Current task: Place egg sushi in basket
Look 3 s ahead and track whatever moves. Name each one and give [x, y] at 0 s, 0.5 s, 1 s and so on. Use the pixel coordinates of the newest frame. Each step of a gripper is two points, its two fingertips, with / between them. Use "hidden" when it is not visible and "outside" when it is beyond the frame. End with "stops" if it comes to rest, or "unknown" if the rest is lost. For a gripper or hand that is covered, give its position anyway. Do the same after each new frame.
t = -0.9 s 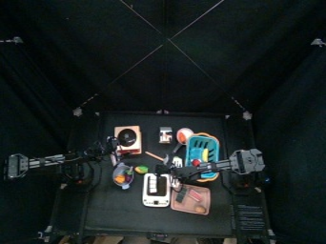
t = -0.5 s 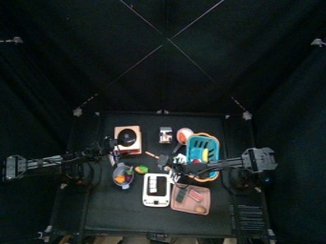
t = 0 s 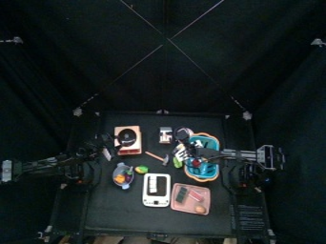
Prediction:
egg sushi: [179, 163] [193, 157] [195, 157] [194, 157] [194, 158] [197, 159] [197, 159]
right gripper: [176, 161]/[182, 164] [190, 157]/[196, 157] [192, 155]/[198, 156] [191, 154]/[199, 156] [191, 153]/[201, 156] [191, 154]/[202, 157] [191, 158]/[202, 159]

